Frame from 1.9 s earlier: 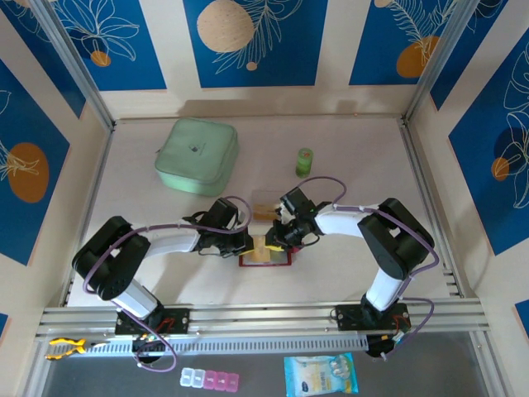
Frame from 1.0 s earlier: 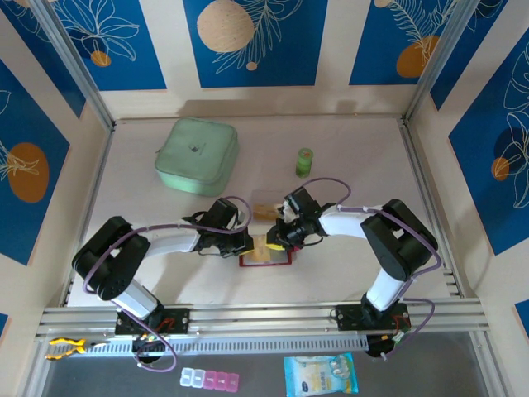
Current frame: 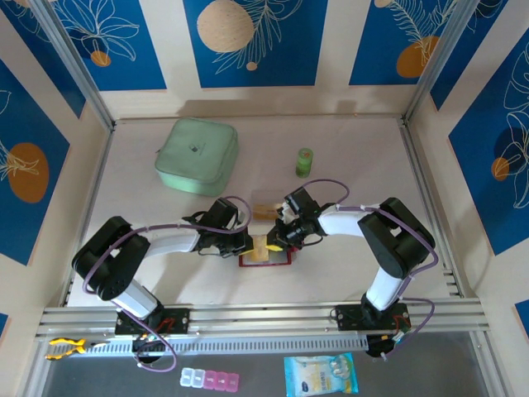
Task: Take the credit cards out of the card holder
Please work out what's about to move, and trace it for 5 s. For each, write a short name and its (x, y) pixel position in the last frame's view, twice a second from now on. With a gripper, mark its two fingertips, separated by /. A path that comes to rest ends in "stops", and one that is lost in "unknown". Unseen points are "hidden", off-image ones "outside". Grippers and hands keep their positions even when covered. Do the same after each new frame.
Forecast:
gold credit card: (260, 249) (264, 248) (269, 247) (270, 247) (269, 247) (268, 248) (271, 242) (274, 222) (273, 206) stops
robot's left gripper: (252, 249)/(253, 249) (252, 250)/(253, 250) (252, 250)/(253, 250) (252, 250)/(253, 250) (252, 250)/(253, 250) (252, 249)/(252, 249) (241, 246)/(241, 246) (239, 230)/(240, 230) (239, 234)/(240, 234) stops
robot's right gripper: (267, 246)/(268, 246) (272, 245)/(272, 245) (277, 241)/(278, 241) (277, 242)/(278, 242) (272, 243)/(274, 244) (272, 244)/(273, 244) (273, 241)/(274, 241) (279, 214)/(280, 214) (276, 200)/(276, 199) (274, 201)/(274, 201) (273, 206)/(273, 205)

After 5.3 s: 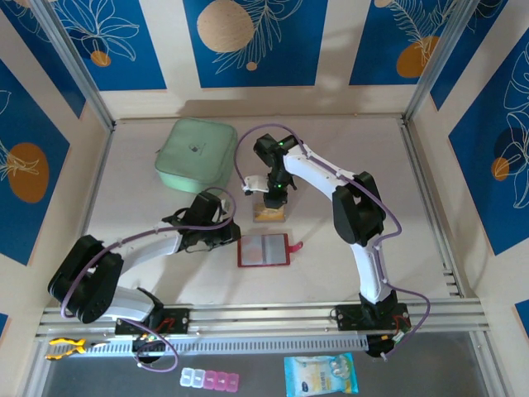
robot's left gripper: (238, 236)/(239, 235) (241, 238)/(241, 238) (241, 245)/(242, 245) (240, 252)/(240, 252) (240, 252)/(240, 252) (240, 252)/(240, 252) (239, 252)/(239, 252) (238, 250)/(239, 249) (246, 248)/(250, 246) stops
robot's right gripper: (272, 207)/(272, 203) (264, 198)/(267, 194) (260, 228)/(262, 228) (255, 246)/(262, 246) (253, 247)/(261, 248) (256, 248)/(263, 248) (260, 248)/(267, 248) stops

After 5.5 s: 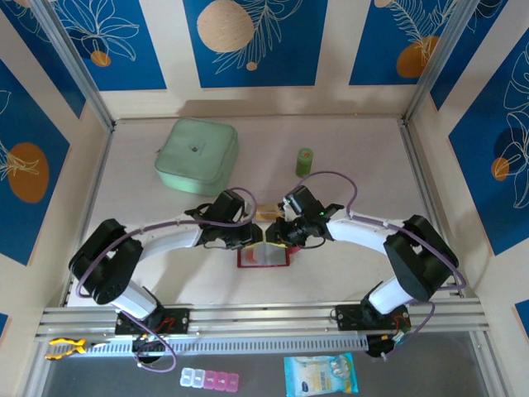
robot's left gripper: (257, 243)/(262, 241) (268, 243)/(272, 242) (275, 244)/(281, 242) (277, 243)/(284, 241) (259, 243)/(265, 240) (239, 251)/(245, 249) (239, 252)/(243, 250) (240, 252)/(242, 252) (240, 252)/(242, 252) (241, 252)/(242, 252) (244, 245)/(245, 245)
robot's right gripper: (268, 240)/(274, 242) (284, 238)/(290, 240) (292, 238)/(299, 240) (293, 238)/(300, 241) (274, 239)/(281, 241) (258, 247)/(264, 248) (258, 249)/(263, 250) (259, 250)/(263, 251) (257, 249)/(261, 250) (260, 249)/(267, 249) (261, 246)/(268, 247)

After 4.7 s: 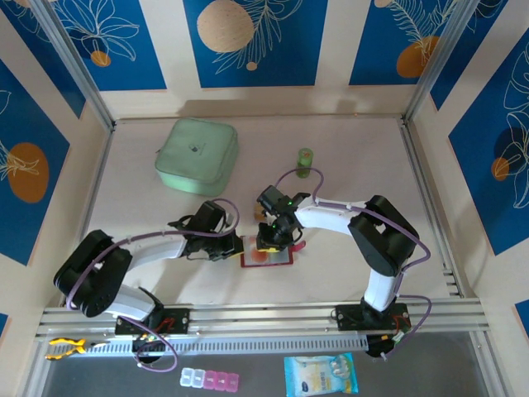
red and white credit card: (259, 250) (259, 250) (259, 250) (259, 250) (260, 250) (260, 250) (260, 250) (266, 248) (271, 247) stops
robot's left gripper: (241, 251)/(242, 250) (250, 245)/(250, 245) (252, 248)/(252, 248) (250, 250)/(250, 250) (251, 251)/(251, 251) (251, 251)/(251, 251) (251, 251)/(251, 251) (251, 251)/(251, 251) (248, 253)/(248, 253) stops
robot's right gripper: (262, 249)/(269, 249) (264, 246)/(270, 247) (264, 244)/(270, 245) (263, 246)/(270, 247) (264, 247)/(270, 248) (268, 247)/(271, 248) (266, 246)/(268, 247) (273, 245)/(275, 245) stops

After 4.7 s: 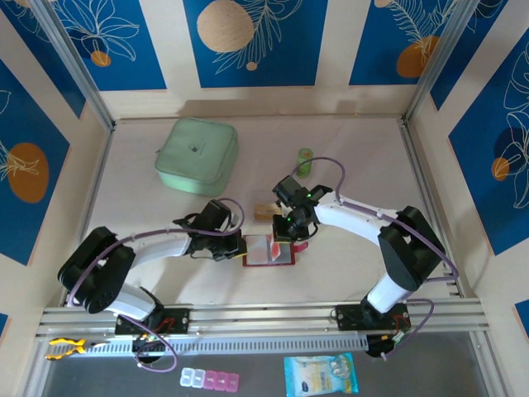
red and white credit card: (275, 246) (272, 249) (272, 249) (273, 233) (270, 208) (271, 192) (273, 191) (273, 196) stops
robot's right gripper: (279, 240)/(280, 240) (275, 244)/(278, 244) (275, 246)/(276, 246) (277, 232)/(278, 232) (275, 208)/(275, 208) (277, 187)/(277, 187) (278, 190)/(279, 189) (278, 195)/(278, 194) (274, 200)/(275, 199) (278, 187)/(279, 183) (271, 211)/(273, 208)

